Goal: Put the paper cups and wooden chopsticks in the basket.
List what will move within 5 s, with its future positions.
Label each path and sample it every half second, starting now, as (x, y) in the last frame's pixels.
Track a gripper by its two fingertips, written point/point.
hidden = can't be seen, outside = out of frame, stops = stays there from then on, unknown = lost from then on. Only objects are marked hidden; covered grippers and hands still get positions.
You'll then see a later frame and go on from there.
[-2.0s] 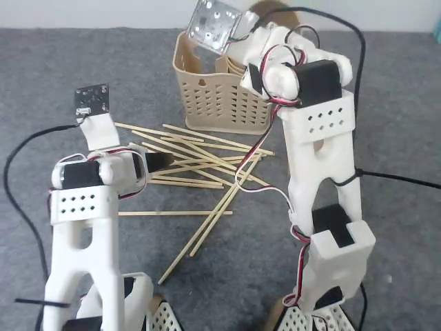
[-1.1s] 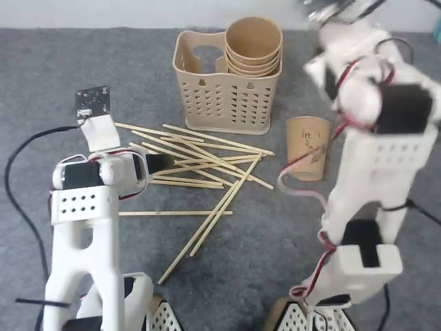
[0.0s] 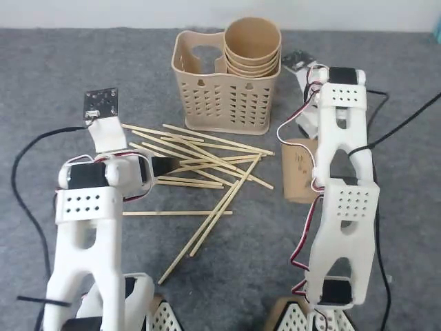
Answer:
brown paper cup: (302, 170) (302, 181) (302, 191) (302, 201) (303, 205) (303, 205) (302, 170) (284, 120) (265, 71) (250, 31) (249, 37)
right gripper: (307, 135)/(322, 124) (310, 155)/(327, 144) (312, 176)/(331, 165) (314, 196)/(335, 185) (328, 194)/(353, 183) (317, 205)/(333, 197) (322, 172)/(331, 169) (306, 121)/(315, 118) (290, 70)/(298, 67) (277, 29)/(286, 26) (275, 22)/(293, 17)

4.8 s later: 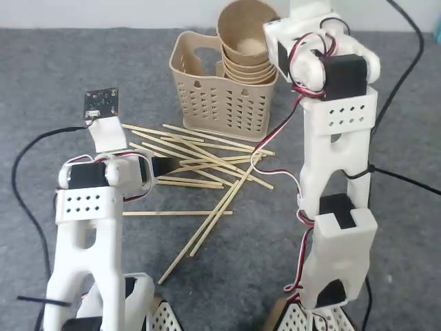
brown paper cup: (249, 32) (249, 45) (252, 48) stops
wooden chopstick: (185, 150) (185, 150) (185, 150) (185, 150) (185, 150) (185, 150) (185, 150) (185, 150) (184, 150) (181, 150) (169, 162)
wooden chopstick: (227, 204) (227, 204) (227, 204) (227, 204) (227, 204) (227, 204) (227, 204) (227, 204) (227, 204) (228, 208) (234, 222)
wooden chopstick: (199, 232) (199, 232) (199, 232) (199, 232) (199, 232) (199, 232) (199, 232) (199, 232) (199, 232) (197, 235) (187, 249)
wooden chopstick: (221, 161) (221, 161) (221, 161) (221, 161) (221, 161) (221, 161) (222, 162) (222, 163) (224, 162) (225, 166) (214, 207)
wooden chopstick: (209, 160) (209, 160) (209, 160) (209, 160) (209, 160) (209, 160) (209, 160) (209, 160) (209, 159) (204, 162) (178, 172)
wooden chopstick: (205, 166) (205, 166) (205, 166) (205, 166) (205, 166) (204, 166) (203, 166) (203, 166) (203, 166) (198, 166) (173, 178)
wooden chopstick: (182, 165) (182, 165) (182, 165) (182, 165) (182, 165) (182, 165) (182, 165) (182, 165) (182, 165) (182, 168) (180, 193)
wooden chopstick: (165, 178) (165, 178) (165, 178) (165, 178) (165, 178) (165, 178) (165, 178) (165, 178) (165, 178) (164, 179) (157, 186)
wooden chopstick: (165, 183) (165, 183) (165, 183) (165, 183) (165, 183) (165, 183) (165, 183) (165, 183) (165, 183) (164, 184) (160, 190)
left gripper: (130, 170)/(180, 164) (130, 170)/(180, 164) (130, 170)/(181, 164) (128, 171)/(178, 165) (133, 171)/(182, 165) (138, 169)/(180, 160) (144, 169)/(179, 157) (150, 170)/(184, 159) (156, 169)/(186, 157) (157, 157)/(179, 148) (151, 158)/(163, 153)
right gripper: (276, 28)/(288, 24) (274, 14)/(300, 7) (269, 52)/(292, 47) (270, 25)/(293, 20) (309, 108)/(331, 104) (322, 172)/(343, 168) (314, 192)/(334, 187) (307, 202)/(326, 197) (301, 211)/(319, 206) (296, 215)/(314, 209) (295, 215)/(313, 209)

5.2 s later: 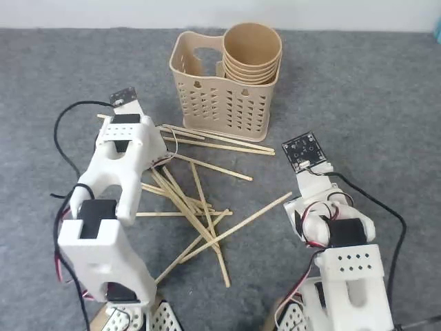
wooden chopstick: (164, 167) (153, 165) (132, 123) (121, 39) (148, 22) (181, 63) (193, 74) stops
wooden chopstick: (236, 228) (202, 240) (182, 249) (184, 251) (184, 251) (184, 251) (184, 251) (184, 251) (184, 254) (185, 269) (184, 281)
wooden chopstick: (209, 223) (211, 226) (214, 227) (216, 228) (216, 228) (216, 228) (216, 228) (216, 228) (217, 229) (221, 234) (221, 234)
wooden chopstick: (179, 203) (161, 218) (150, 226) (150, 226) (150, 226) (150, 226) (150, 226) (150, 226) (150, 228) (151, 234) (151, 234)
left gripper: (149, 159)/(157, 154) (139, 148)/(146, 144) (110, 94)/(118, 91) (82, 14)/(90, 12) (107, 0)/(121, 0) (153, 0)/(181, 0) (52, 3)/(134, 7) (0, 207)/(0, 165) outside outside outside
right gripper: (295, 215)/(313, 209) (294, 218)/(312, 211) (294, 220)/(311, 213) (294, 220)/(311, 213) (294, 221)/(311, 214) (294, 221)/(311, 214) (271, 233)/(287, 221) (230, 261)/(233, 240) (195, 259)/(194, 240) (194, 269)/(191, 252) (190, 283)/(187, 274)

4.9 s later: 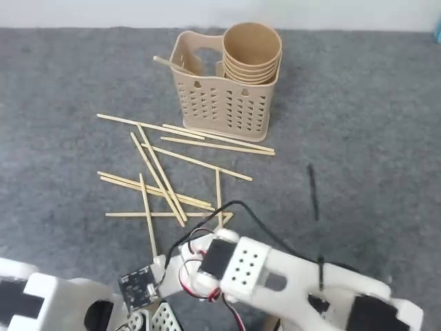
wooden chopstick: (185, 281) (182, 277) (181, 218) (203, 66) (185, 15) (191, 6) hidden (194, 44) stops
right gripper: (190, 284)/(187, 274) (187, 279)/(186, 274) (194, 221)/(194, 215) (216, 85)/(223, 83) (182, 19)/(190, 16) (183, 0)/(192, 0) (190, 9)/(216, 9) (203, 64)/(233, 66) (200, 156)/(220, 154) (172, 186)/(189, 172) (154, 184)/(166, 174)

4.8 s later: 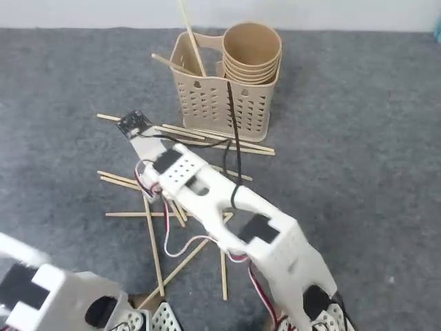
wooden chopstick: (163, 172) (158, 176) (154, 175) (155, 118) (170, 56) (194, 14) (194, 32) (195, 50) stops
wooden chopstick: (158, 179) (154, 182) (152, 179) (154, 124) (170, 63) (193, 19) (192, 38) (191, 57) (190, 50) stops
left gripper: outside outside outside outside outside outside outside outside outside (20, 212)/(43, 185) (92, 197)/(142, 186)
right gripper: (154, 185)/(170, 172) (153, 184)/(162, 177) (151, 179)/(156, 175) (158, 137)/(164, 133) (175, 69)/(181, 67) (192, 0)/(199, 0) (195, 0)/(209, 0) (197, 0)/(219, 0) (215, 31)/(240, 30) (240, 108)/(266, 105) (247, 179)/(267, 178)

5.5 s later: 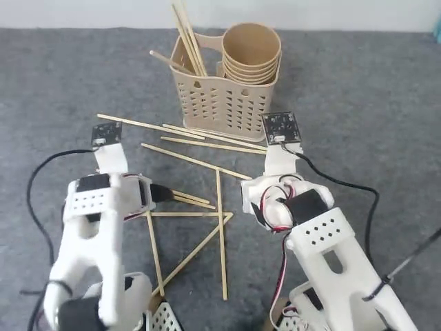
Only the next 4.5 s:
wooden chopstick: (151, 234) (151, 234) (134, 195) (117, 156) (97, 95) hidden (185, 14) (189, 26) (194, 42) (194, 42)
left gripper: (127, 200)/(174, 195) (135, 200)/(156, 196) (119, 161)/(136, 158) (104, 122)/(115, 120) (85, 63)/(94, 62) (131, 7)/(140, 7) (173, 0)/(187, 0) (132, 22)/(176, 22) (70, 50)/(152, 50) (42, 122)/(85, 106)
right gripper: (245, 199)/(265, 197) (245, 201)/(265, 200) (243, 206)/(262, 204) (240, 211)/(259, 208) (238, 215)/(256, 211) (237, 218)/(255, 214) (237, 219)/(254, 215) (228, 216)/(245, 212) (217, 211)/(234, 208) (212, 208)/(228, 205)

